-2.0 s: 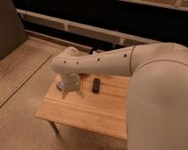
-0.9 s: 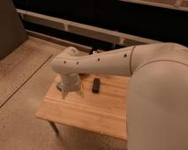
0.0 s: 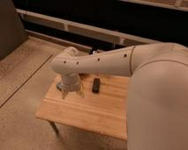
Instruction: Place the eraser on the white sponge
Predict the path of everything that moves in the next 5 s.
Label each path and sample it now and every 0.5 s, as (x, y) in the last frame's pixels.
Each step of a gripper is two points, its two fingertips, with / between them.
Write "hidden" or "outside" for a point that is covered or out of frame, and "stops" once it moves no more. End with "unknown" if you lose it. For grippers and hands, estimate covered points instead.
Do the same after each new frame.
robot's right gripper: (64, 99)/(83, 97) (64, 99)/(83, 97) (63, 88)/(80, 88) (66, 80)/(83, 83) (81, 77)/(96, 83) (92, 81)/(108, 83) (91, 77)/(106, 78) (89, 76)/(103, 80) (90, 79)/(104, 82) (86, 81)/(100, 83) (87, 84)/(100, 86)

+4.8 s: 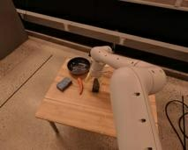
black rectangular eraser: (96, 85) (96, 85) (96, 85) (96, 85) (96, 85) (96, 85) (95, 85) (94, 83) (85, 79) (78, 78) hidden
robot's right gripper: (86, 83)/(99, 85) (88, 85)/(101, 87) (87, 87)/(101, 89) (88, 89)/(101, 91) (88, 89)/(100, 91) (86, 88)/(102, 91) (91, 89)/(98, 91) (94, 89)/(95, 89) (86, 83)/(87, 83) (77, 82)/(78, 82) (77, 81)/(78, 80)

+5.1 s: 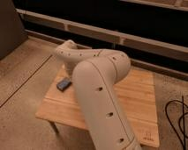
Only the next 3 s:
robot's right gripper: (76, 80)/(77, 80) (67, 80)/(68, 79) (66, 81)/(67, 81) (67, 82)/(68, 82) (65, 83)/(71, 81) (61, 84)/(76, 79) (61, 84)/(76, 78)

